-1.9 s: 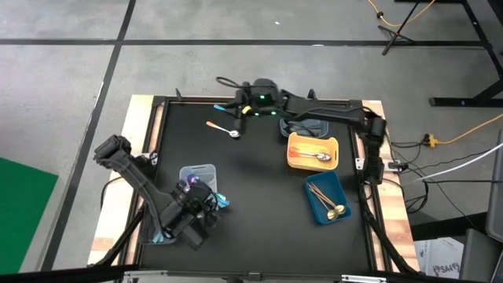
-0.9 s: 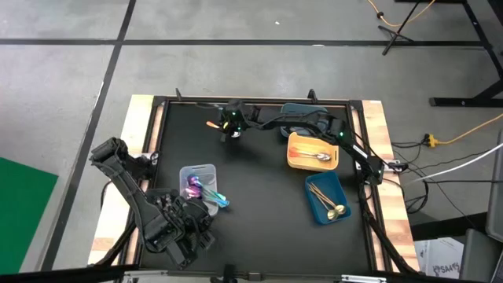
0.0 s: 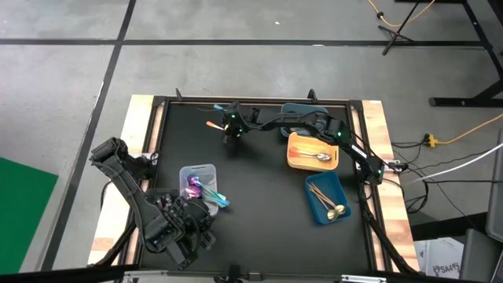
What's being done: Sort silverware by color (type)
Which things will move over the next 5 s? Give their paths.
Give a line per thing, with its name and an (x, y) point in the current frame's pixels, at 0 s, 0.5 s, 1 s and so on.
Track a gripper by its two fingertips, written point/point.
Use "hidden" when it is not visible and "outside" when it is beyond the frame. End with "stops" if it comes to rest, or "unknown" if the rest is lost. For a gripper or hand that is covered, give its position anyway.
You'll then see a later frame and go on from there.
robot's left gripper: (210, 214)/(214, 219) (211, 214)/(215, 219) (212, 207)/(217, 211) (208, 163)/(213, 167) (222, 140)/(224, 146) (224, 135)/(224, 141) (224, 123)/(225, 128) (227, 123)/(228, 128) (226, 129)/(226, 133) (226, 131)/(226, 135) (226, 134)/(227, 136)
robot's right gripper: (222, 130)/(223, 128) (222, 131)/(224, 128) (222, 129)/(223, 126) (229, 118)/(230, 115) (259, 105)/(260, 101) (293, 93)/(295, 90) (277, 109)/(279, 106) (269, 120)/(271, 117) (268, 124)/(269, 120) (268, 124)/(269, 120) (271, 126)/(272, 123)

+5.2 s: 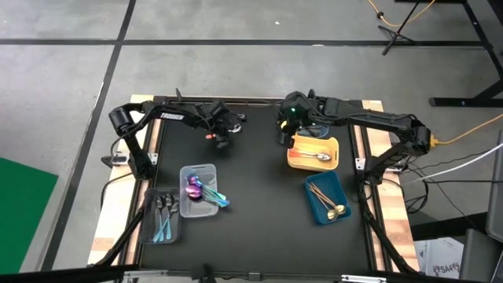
orange-handled silver spoon: (225, 132) (236, 138) (248, 143) (268, 148) (283, 144) (294, 147) (304, 153) (308, 154) (311, 155) stops
robot's left gripper: (227, 136)/(227, 137) (235, 140)/(235, 140) (252, 143)/(252, 143) (273, 150)/(273, 150) (288, 140)/(288, 140) (300, 139)/(300, 139) (318, 147)/(318, 147) (310, 153)/(310, 154) (310, 152)/(311, 155) (310, 150)/(311, 156) (300, 133)/(300, 138)
robot's right gripper: (276, 127)/(277, 124) (277, 127)/(278, 123) (279, 132)/(280, 129) (292, 129)/(292, 126) (301, 121)/(302, 117) (296, 109)/(297, 105) (302, 101)/(303, 97) (302, 106)/(303, 102) stops

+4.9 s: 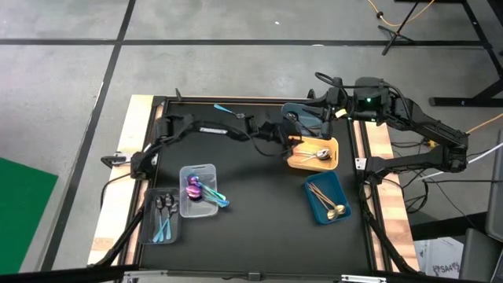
robot's left gripper: (303, 137)/(304, 142) (280, 116)/(281, 120) (259, 104)/(260, 107) (246, 103)/(247, 106) (234, 111)/(235, 115) (235, 109)/(235, 113) (235, 109)/(235, 113) (234, 113)/(234, 117) (234, 115)/(235, 118) (235, 117)/(235, 117) (240, 116)/(240, 116)
robot's right gripper: (303, 109)/(304, 104) (302, 110)/(303, 106) (301, 121)/(301, 117) (296, 128)/(296, 124) stops

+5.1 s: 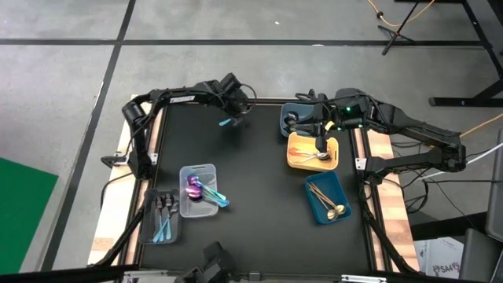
blue-handled silver spoon: (235, 116) (223, 123) (193, 153) hidden hidden (163, 221) hidden hidden hidden hidden hidden
robot's left gripper: (242, 115)/(242, 115) (235, 116)/(235, 116) (203, 141)/(203, 141) (193, 165)/(193, 165) (184, 187)/(184, 187) (169, 201)/(169, 201) (164, 209)/(164, 209) (164, 209)/(164, 209) (162, 206)/(165, 206) (162, 214)/(165, 215) (201, 213)/(201, 213)
robot's right gripper: (296, 128)/(296, 124) (319, 126)/(319, 122) (319, 146)/(319, 142) (327, 157)/(327, 154) (324, 160)/(323, 157) (320, 161)/(319, 157) (317, 160)/(316, 157) stops

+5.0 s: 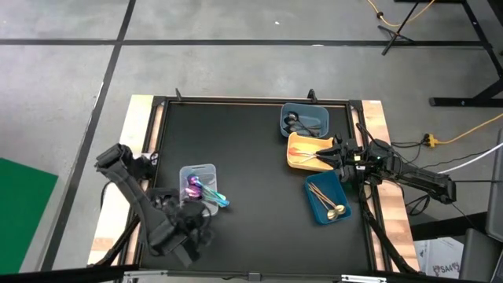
robot's left gripper: (201, 213)/(201, 213) (244, 185)/(244, 185) (275, 158)/(275, 158) (260, 113)/(260, 113) (214, 94)/(214, 94) (187, 117)/(187, 117) (189, 137)/(189, 137) (194, 146)/(194, 146) (200, 151)/(200, 151) (200, 154)/(200, 154) (200, 162)/(200, 162)

